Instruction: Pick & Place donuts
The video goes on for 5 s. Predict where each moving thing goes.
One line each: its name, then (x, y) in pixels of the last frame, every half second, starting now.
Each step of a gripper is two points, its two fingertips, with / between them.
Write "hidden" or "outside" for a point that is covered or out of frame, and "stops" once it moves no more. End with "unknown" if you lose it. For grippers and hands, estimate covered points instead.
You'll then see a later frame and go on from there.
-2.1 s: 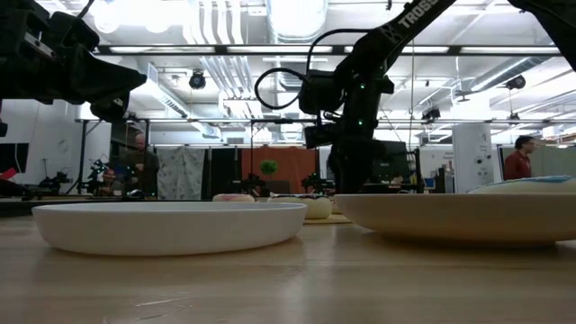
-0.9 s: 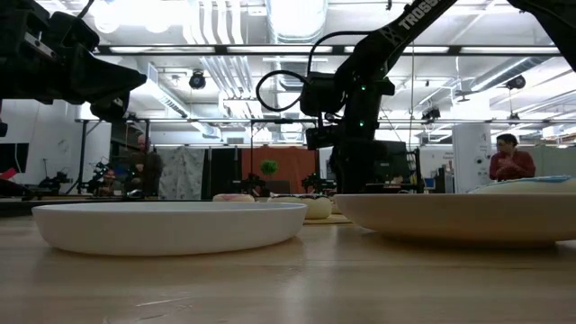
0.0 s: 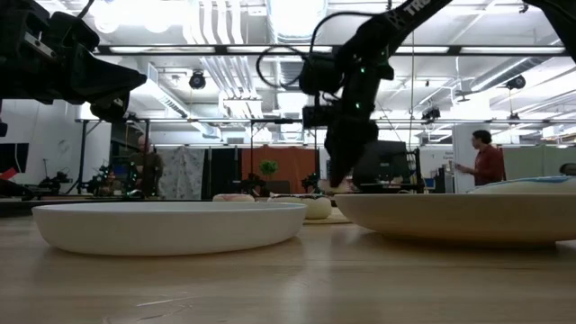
red-iced donut: (334, 186) (301, 148) (284, 127) (271, 108) (232, 104) (201, 146) (213, 171) (224, 196) (226, 199) stops
robot's right gripper: (332, 187)/(330, 187) (299, 148)/(297, 150) (289, 126)/(281, 130) (274, 102)/(268, 112) (232, 98)/(231, 109) (202, 142)/(201, 148) (222, 179)/(218, 181) (228, 201)/(223, 200) stops

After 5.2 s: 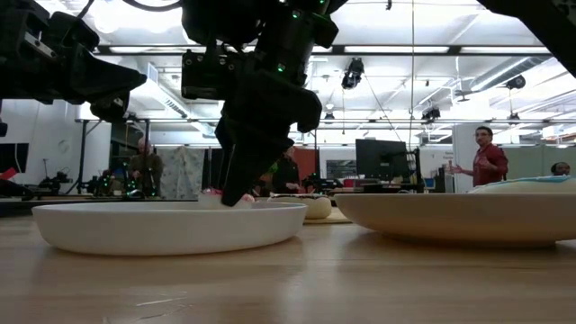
red-iced donut: (225, 201) (223, 208) (221, 214) stops
robot's right gripper: (229, 202)/(222, 199) (226, 189)/(218, 188) (224, 112)/(222, 121) (251, 114)/(248, 120) (271, 107)/(268, 112) (277, 104)/(280, 110) (316, 127)/(316, 129) (322, 147)/(318, 148) (320, 176)/(314, 176) (314, 195)/(308, 194) (314, 207)/(309, 205)

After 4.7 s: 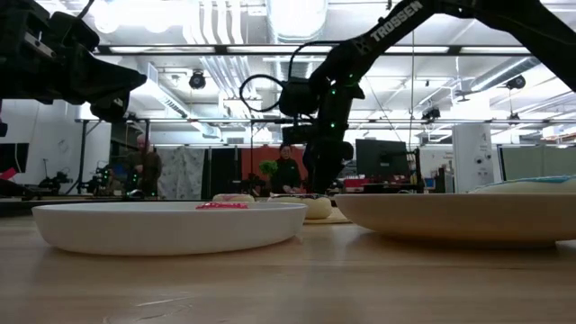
white donut with dark sprinkles: hidden hidden hidden hidden hidden hidden (305, 185) (275, 154) (253, 130) (238, 112) (247, 116)
robot's right gripper: (314, 201)/(309, 200) (312, 207)/(307, 204) (310, 209)/(306, 206) (310, 209)/(306, 206) (310, 209)/(307, 206) (310, 208)/(307, 206) (309, 196)/(306, 194) (273, 153)/(271, 153) (247, 126)/(244, 128) (241, 111)/(234, 115) (243, 97)/(229, 103)

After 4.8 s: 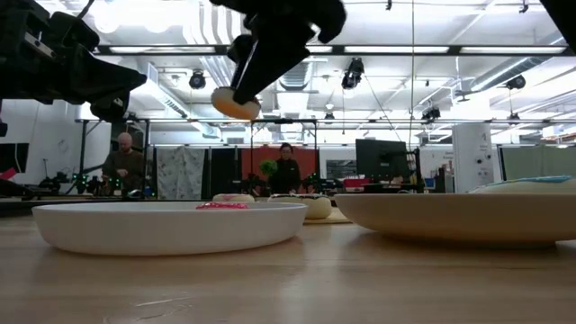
white donut with dark sprinkles: (236, 103) (263, 136) (265, 154) (258, 171) (256, 182) (257, 190) (259, 197) (259, 199) (261, 201) (266, 213) (267, 217)
robot's right gripper: (240, 101)/(231, 107) (274, 134)/(252, 136) (278, 154)/(255, 154) (265, 179)/(244, 176) (264, 184)/(243, 181) (268, 200)/(248, 195) (269, 201)/(248, 197) (268, 200)/(248, 197) (269, 200)/(248, 197) (276, 206)/(251, 202) (284, 207)/(252, 202)

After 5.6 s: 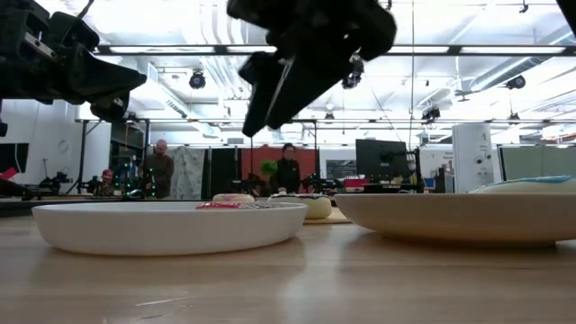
robot's right gripper: (272, 126)/(249, 133) (280, 136)/(270, 142) (277, 144)/(277, 151) (278, 146)/(279, 152) (292, 128)/(293, 134) (301, 134)/(303, 139) (302, 134)/(303, 139) (302, 135)/(302, 139) (299, 134)/(299, 137) (291, 136)/(294, 138) (295, 149)/(299, 149)

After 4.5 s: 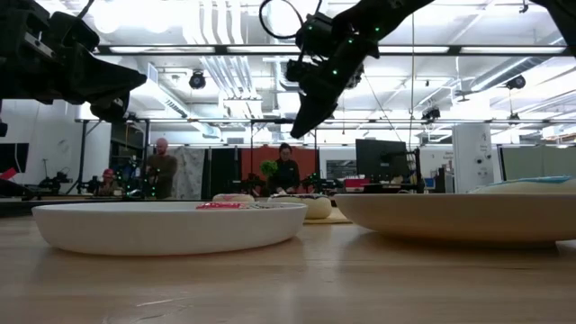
robot's right gripper: (291, 136)/(294, 138) (295, 149)/(299, 149) (290, 172)/(294, 171) (285, 181)/(290, 180) (289, 186)/(293, 185) (291, 194)/(293, 192) (292, 201)/(294, 197) stops

